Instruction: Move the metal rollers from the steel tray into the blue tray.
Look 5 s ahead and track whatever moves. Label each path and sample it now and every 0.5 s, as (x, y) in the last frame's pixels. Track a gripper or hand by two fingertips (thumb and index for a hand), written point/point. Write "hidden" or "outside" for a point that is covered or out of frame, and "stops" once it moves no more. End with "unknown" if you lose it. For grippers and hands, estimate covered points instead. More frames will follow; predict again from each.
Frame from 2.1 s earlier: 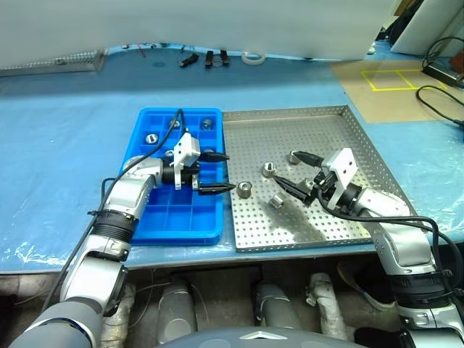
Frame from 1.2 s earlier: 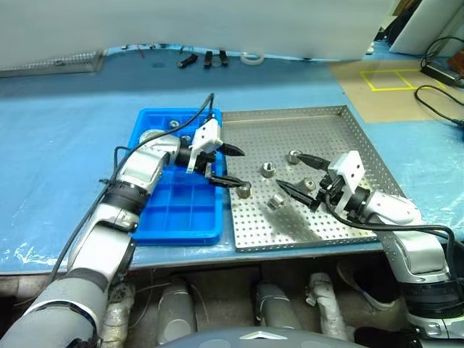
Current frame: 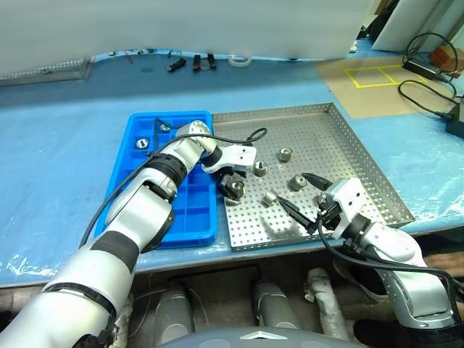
metal roller: (236, 189) (235, 189) (240, 184) (210, 161) (174, 155) (173, 161) (172, 162) hidden (128, 181) stops
metal roller: (270, 198) (270, 198) (271, 201) (282, 204) (303, 212) (305, 212) (304, 212) (286, 205) (269, 203) (266, 202) (265, 199)
metal roller: (260, 168) (260, 168) (263, 170) (273, 172) hidden hidden hidden (276, 172) hidden hidden hidden
metal roller: (297, 183) (297, 183) (301, 184) hidden (336, 207) (334, 206) (334, 205) (317, 193) (299, 185) (294, 183) (293, 183)
metal roller: (286, 154) (286, 154) (289, 156) hidden hidden hidden hidden (303, 160) (287, 156) (282, 155) (281, 155)
left gripper: (242, 181)/(236, 199) (240, 183)/(237, 197) (246, 176)/(241, 190) (210, 152)/(214, 165) (172, 146)/(181, 157) (170, 149)/(182, 161) (180, 131)/(197, 149) (250, 157)/(256, 180) (270, 187)/(268, 211) (274, 194)/(270, 218) (269, 192)/(269, 212)
right gripper: (301, 173)/(276, 196) (301, 171)/(276, 195) (294, 159)/(270, 184) (250, 149)/(239, 182) (225, 144)/(221, 181) (222, 145)/(219, 182) (228, 143)/(223, 178) (281, 152)/(264, 183) (314, 185)/(287, 210) (322, 188)/(291, 211) (322, 183)/(291, 207)

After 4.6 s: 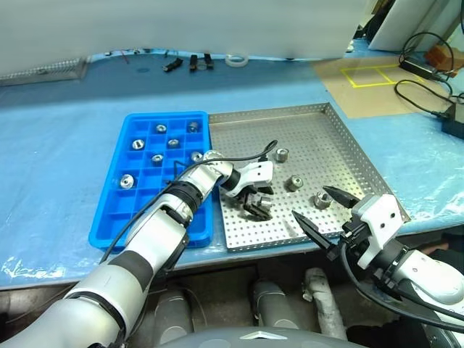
metal roller: (127, 181) (126, 182) (130, 179) hidden (179, 159) (179, 159) (177, 159) hidden (133, 176) stops
metal roller: (265, 202) (265, 198) (248, 167) (186, 166) (156, 187) (159, 198) (166, 196) hidden (128, 217) stops
metal roller: hidden hidden (260, 170) hidden hidden hidden hidden (289, 173) (260, 167) stops
metal roller: (323, 200) (322, 199) (324, 201) (352, 221) hidden hidden hidden (355, 219) (328, 200) stops
metal roller: (294, 183) (293, 183) (297, 184) (326, 197) hidden hidden hidden (326, 195) (299, 183) stops
metal roller: (281, 155) (281, 154) (284, 156) hidden hidden hidden hidden (317, 164) (286, 154) stops
left gripper: (274, 194)/(270, 218) (268, 192)/(268, 210) (253, 161)/(255, 176) (186, 159)/(196, 173) (155, 181)/(169, 191) (155, 184)/(170, 199) (169, 151)/(186, 168) (234, 135)/(246, 152) (270, 146)/(284, 162) (267, 161)/(278, 173) (264, 162)/(270, 174)
right gripper: (323, 186)/(291, 210) (322, 183)/(291, 207) (297, 165)/(276, 196) (239, 151)/(235, 189) (218, 156)/(219, 195) (215, 159)/(220, 197) (225, 154)/(224, 192) (285, 141)/(267, 173) (318, 159)/(287, 184) (324, 159)/(291, 181) (326, 162)/(294, 188)

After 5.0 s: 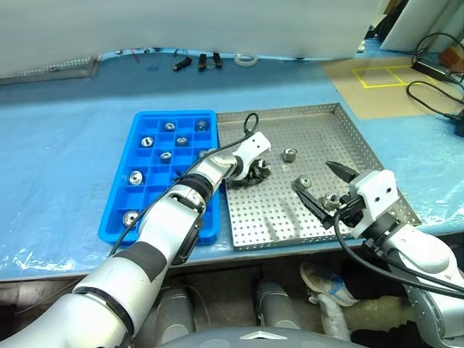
metal roller: (136, 178) (135, 178) hidden hidden (167, 163) (167, 163) hidden hidden hidden hidden hidden
metal roller: (130, 218) (130, 219) hidden (155, 204) (157, 203) (157, 203) (156, 202) hidden hidden hidden hidden
metal roller: (264, 167) (262, 169) (223, 153) (186, 163) (180, 177) (181, 186) (182, 186) (168, 190) (165, 191) hidden hidden
metal roller: (331, 201) (330, 202) hidden (356, 225) hidden hidden (359, 223) hidden (344, 207) stops
metal roller: (302, 183) (302, 183) (307, 188) hidden hidden hidden hidden (315, 190) stops
metal roller: (290, 154) (290, 154) (296, 158) hidden hidden hidden hidden (304, 159) stops
left gripper: (264, 162)/(270, 174) (263, 163)/(270, 176) (224, 147)/(232, 161) (185, 157)/(198, 169) (176, 165)/(192, 180) (176, 167)/(194, 187) (205, 144)/(219, 167) (247, 155)/(254, 183) (260, 163)/(264, 192) (254, 169)/(259, 197) (254, 170)/(259, 199)
right gripper: (326, 162)/(294, 188) (318, 159)/(286, 183) (281, 149)/(260, 180) (241, 146)/(232, 181) (239, 147)/(231, 182) (239, 148)/(230, 181) (266, 141)/(250, 171) (317, 162)/(293, 183) (348, 181)/(321, 198) (354, 190)/(329, 207) (351, 196)/(330, 212)

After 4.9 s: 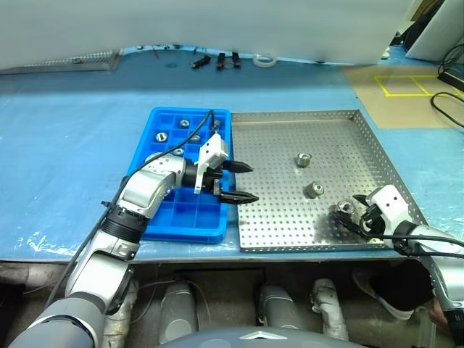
metal roller: hidden hidden (140, 211) (158, 202) hidden (163, 199) (156, 200) (149, 204) (143, 208) (145, 207) (148, 205)
metal roller: hidden hidden (164, 191) (183, 185) (190, 181) (188, 182) hidden hidden (165, 189) (168, 188) (172, 187)
metal roller: (345, 209) (344, 207) (304, 162) (241, 159) (218, 158) (214, 168) (210, 171) hidden hidden hidden (200, 173)
metal roller: (314, 190) (314, 190) (312, 191) (333, 203) hidden (339, 200) (332, 198) (323, 193) (315, 189) (289, 179) (258, 167)
metal roller: (304, 159) (304, 159) (304, 159) hidden (336, 170) (335, 170) hidden hidden (304, 159) (308, 161) (313, 162)
left gripper: (254, 170)/(259, 199) (254, 170)/(260, 199) (226, 154)/(233, 183) (186, 156)/(202, 181) (178, 158)/(196, 181) (191, 155)/(208, 180) (215, 153)/(228, 177) (226, 155)/(236, 180) (236, 157)/(245, 183) (224, 157)/(234, 184) (207, 158)/(218, 184)
right gripper: (352, 196)/(330, 212) (347, 198)/(331, 210) (304, 155)/(291, 170) (239, 151)/(233, 169) (215, 151)/(209, 167) (227, 141)/(216, 168) (270, 134)/(256, 161) (296, 155)/(278, 177) (323, 176)/(300, 193) (293, 169)/(276, 185) (256, 158)/(246, 174)

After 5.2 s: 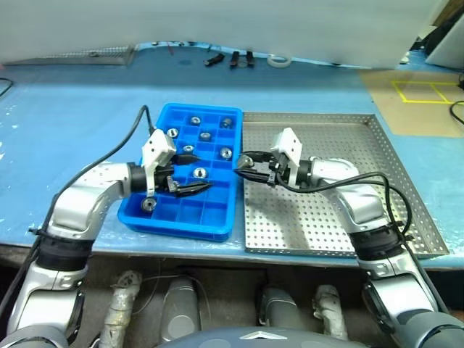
metal roller: hidden (177, 159) (190, 156) (186, 157) hidden hidden hidden hidden hidden hidden hidden
metal roller: (149, 204) (166, 195) (178, 191) (169, 194) (146, 205) (141, 208) stops
metal roller: (173, 186) (190, 181) (202, 178) (194, 181) (172, 187) (165, 189) stops
metal roller: (200, 173) (217, 170) (228, 168) (225, 169) hidden hidden hidden hidden hidden hidden hidden
metal roller: (245, 162) (220, 181) (218, 204) (206, 204) (187, 208) (181, 209) stops
metal roller: (315, 162) hidden (352, 178) hidden hidden (303, 158) (303, 159) (292, 146) (274, 129) (251, 127) (258, 142)
left gripper: (201, 159)/(212, 184) (178, 171)/(193, 197) (176, 175)/(194, 201) (194, 160)/(209, 186) (232, 146)/(239, 173) (241, 150)/(248, 177) (237, 154)/(244, 181) stops
right gripper: (241, 154)/(233, 170) (214, 170)/(211, 191) (207, 187)/(207, 212) (231, 159)/(222, 185) (282, 141)/(263, 156) (308, 152)/(292, 155) (304, 153)/(287, 159) (303, 154)/(287, 160) (302, 154)/(286, 160) (299, 154)/(282, 159) (302, 156)/(285, 164)
hand on the left: outside outside outside outside outside (389, 149)/(383, 141) (316, 152)/(301, 149) (301, 149)/(288, 148) (280, 142)/(272, 142) (255, 133)/(248, 131) (249, 131)/(241, 129)
hand on the right: outside outside outside outside outside (440, 304)/(442, 317) (439, 298)/(430, 300) (434, 294)/(429, 301) (426, 289)/(427, 302) (422, 290)/(424, 302) (420, 289)/(423, 300)

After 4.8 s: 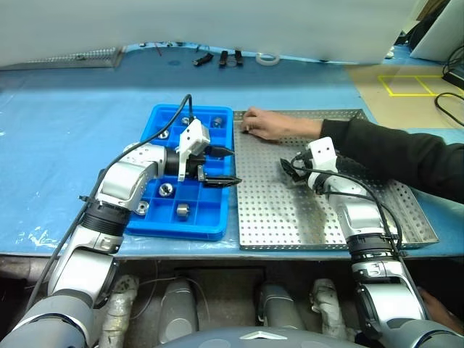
metal roller: hidden hidden hidden hidden hidden hidden hidden (165, 164) (172, 161) stops
metal roller: (166, 189) (167, 190) (168, 190) (167, 190) (167, 191) (168, 190) (171, 189) (181, 187) (186, 185) stops
metal roller: hidden hidden hidden hidden hidden hidden hidden (207, 173) (212, 171) stops
metal roller: (183, 210) (184, 210) (184, 210) (184, 211) (183, 211) (184, 211) (187, 211) (195, 208) (200, 206) stops
metal roller: (246, 128) (277, 164) (309, 199) (320, 208) (320, 198) (307, 188) (275, 180) (241, 181) (235, 184) (229, 190) (232, 194)
left gripper: (235, 153)/(242, 181) (236, 155)/(244, 183) (238, 157)/(246, 185) (241, 158)/(249, 186) (241, 159)/(249, 186) (232, 162)/(240, 190) (213, 170)/(221, 199) (194, 181)/(202, 212) (194, 184)/(205, 214) (195, 185)/(207, 214) (201, 178)/(213, 207)
right gripper: (297, 154)/(280, 159) (309, 158)/(292, 171) (320, 163)/(304, 183) (326, 174)/(311, 196) (324, 183)/(308, 201) (308, 182)/(295, 195) (275, 173)/(265, 189) (240, 173)/(233, 194) (234, 175)/(228, 195) (228, 174)/(223, 196) (236, 157)/(231, 186)

